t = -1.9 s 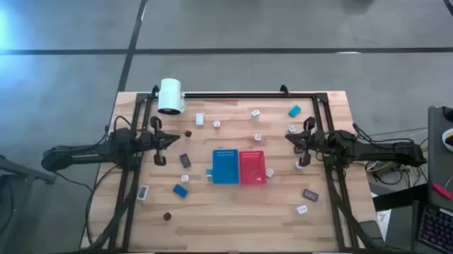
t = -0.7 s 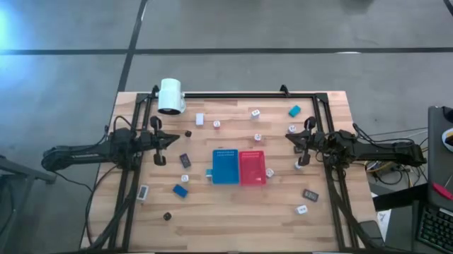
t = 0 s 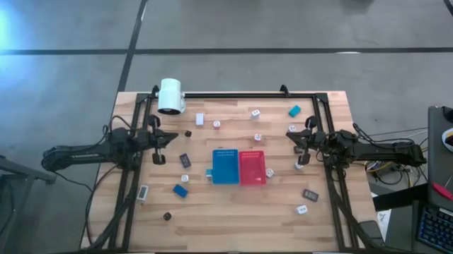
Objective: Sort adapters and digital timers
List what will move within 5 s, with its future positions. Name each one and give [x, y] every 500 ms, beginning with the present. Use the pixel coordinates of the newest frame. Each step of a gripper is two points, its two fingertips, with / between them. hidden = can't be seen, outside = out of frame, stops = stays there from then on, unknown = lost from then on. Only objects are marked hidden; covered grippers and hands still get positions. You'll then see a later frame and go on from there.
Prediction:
robot's right gripper: [286, 134]/[286, 134] [287, 133]/[287, 133] [284, 135]/[284, 135] [279, 131]/[279, 131] [284, 129]/[284, 129] [287, 129]/[289, 122] [291, 134]/[298, 125] [288, 134]/[295, 126] [288, 133]/[294, 126] [288, 134]/[294, 128] [288, 133]/[291, 129]

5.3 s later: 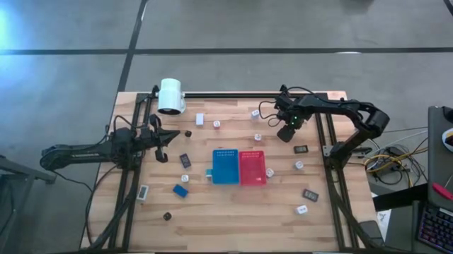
purple and white adapter: hidden [270, 121] [274, 123] [282, 127] [283, 128] [276, 130] [269, 132] [257, 147] hidden hidden hidden
robot's right gripper: [288, 133]/[291, 129] [269, 124]/[271, 120] [275, 127]/[275, 121] [281, 130]/[282, 125] [282, 132]/[282, 127] [281, 133]/[281, 128] [270, 136]/[270, 130] [257, 153]/[256, 147] [253, 165]/[251, 159] [254, 170]/[251, 165] [254, 171]/[251, 163]

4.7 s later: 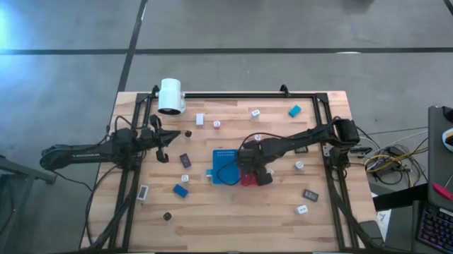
robot's left gripper: [180, 132]/[180, 132] [180, 132]/[180, 132] [181, 132]/[181, 132] [182, 133]/[182, 133] [183, 131]/[183, 131] [181, 128]/[181, 128] [178, 107]/[178, 107] [199, 98]/[199, 98] [201, 110]/[201, 117] [202, 108]/[202, 123] [203, 113]/[201, 128]
robot's right gripper: [254, 170]/[251, 164] [253, 169]/[250, 161] [254, 154]/[253, 147] [277, 144]/[277, 144] [280, 146]/[280, 146] [282, 144]/[282, 144] [282, 141]/[282, 141] [282, 137]/[282, 137] [280, 140]/[280, 140] stops

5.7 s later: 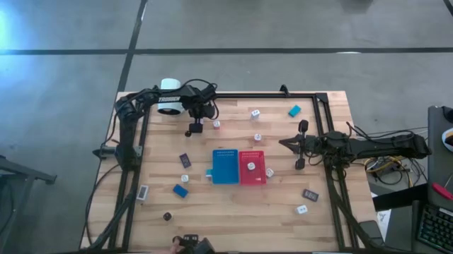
white digital timer: [200, 119] [200, 119] [201, 115] [198, 110] [192, 117] [186, 130] [179, 135] [182, 141] [182, 139] [184, 138] [186, 137]
robot's left gripper: [200, 114]/[198, 129] [200, 118]/[199, 128] [202, 110]/[202, 122] [201, 103]/[204, 115] [191, 116]/[193, 128] [188, 125]/[187, 139] [183, 128]/[182, 143] [183, 134]/[181, 150] [182, 128]/[182, 142] [188, 141]/[185, 156] [188, 130]/[188, 144]

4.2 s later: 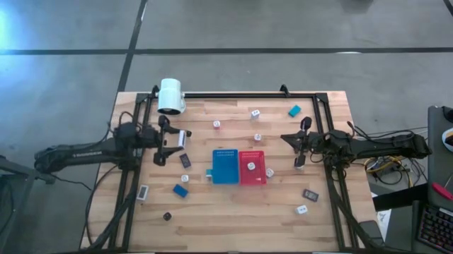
white digital timer: [182, 138] [185, 137] [194, 136] [216, 147] [228, 159] [227, 163] stops
robot's left gripper: [185, 133]/[184, 148] [189, 138]/[186, 153] [193, 126]/[194, 140] [223, 146]/[223, 159] [228, 156]/[227, 169] [226, 158]/[226, 171] [226, 157]/[226, 172] [231, 148]/[229, 164] [199, 140]/[199, 140] [172, 135]/[172, 135] [175, 133]/[175, 133]

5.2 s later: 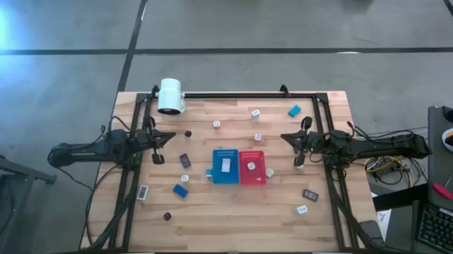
teal and white adapter: [299, 165] hidden hidden hidden hidden hidden hidden hidden [278, 148] [282, 133] [285, 137]
robot's right gripper: [281, 136]/[281, 136] [282, 141]/[282, 141] [296, 155]/[297, 153] [295, 167]/[300, 159] [299, 169]/[306, 161] [297, 169]/[302, 162] [297, 169]/[301, 164] [292, 169]/[294, 165] [274, 152]/[275, 147] [281, 138]/[281, 132] [284, 139]/[285, 133]

